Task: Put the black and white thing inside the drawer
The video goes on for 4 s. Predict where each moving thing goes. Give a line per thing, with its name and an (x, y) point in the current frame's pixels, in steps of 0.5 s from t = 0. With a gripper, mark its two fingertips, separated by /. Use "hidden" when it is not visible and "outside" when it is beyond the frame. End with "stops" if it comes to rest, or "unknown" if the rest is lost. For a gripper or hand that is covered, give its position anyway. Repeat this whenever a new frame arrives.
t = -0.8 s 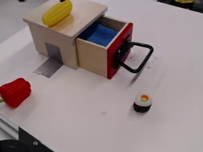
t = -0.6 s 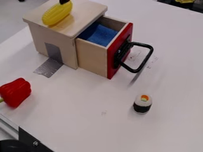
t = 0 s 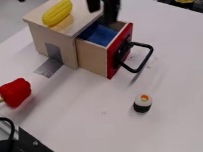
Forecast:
black and white sushi roll: (142, 104) (142, 104) (142, 104) (142, 104) (142, 104) (143, 106) (132, 84) (117, 58) (103, 31)
black robot gripper: (94, 10)/(109, 22) (142, 43)/(157, 60) (149, 71)/(162, 89) (138, 84)/(149, 105) (136, 92)/(146, 113) (137, 99)/(146, 116) (126, 80)/(135, 94) (112, 56)/(120, 66) (98, 31)/(106, 38)

